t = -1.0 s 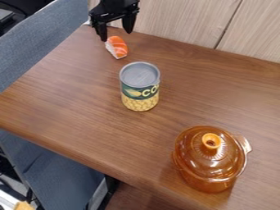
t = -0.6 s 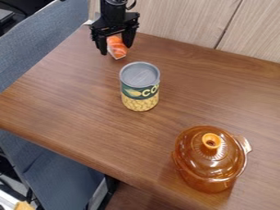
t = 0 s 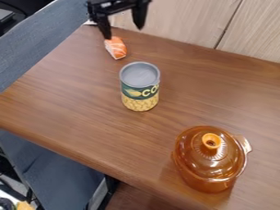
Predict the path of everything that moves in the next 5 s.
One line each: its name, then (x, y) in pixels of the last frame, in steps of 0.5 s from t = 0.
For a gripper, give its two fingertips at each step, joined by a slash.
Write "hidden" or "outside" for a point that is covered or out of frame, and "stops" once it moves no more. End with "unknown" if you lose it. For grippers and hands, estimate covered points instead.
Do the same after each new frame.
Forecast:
amber transparent pot lid: (211, 152) (211, 152) (211, 152) (211, 152) (211, 152) (216, 150) (227, 147) (227, 138) (219, 95) (212, 61) (205, 66)
amber transparent pot: (211, 160) (211, 160) (211, 160) (211, 160) (211, 160) (215, 158) (225, 155) (226, 154) (223, 152) (220, 151) (220, 151)
black robot gripper: (108, 39)/(140, 29) (117, 86)/(158, 80) (131, 122)/(176, 122) (155, 135)/(204, 139) (181, 143)/(231, 150) (199, 148)/(243, 156) (213, 144)/(246, 150) (217, 136)/(241, 139) (210, 93)/(232, 93) (204, 59)/(224, 57) (200, 64)/(217, 62)

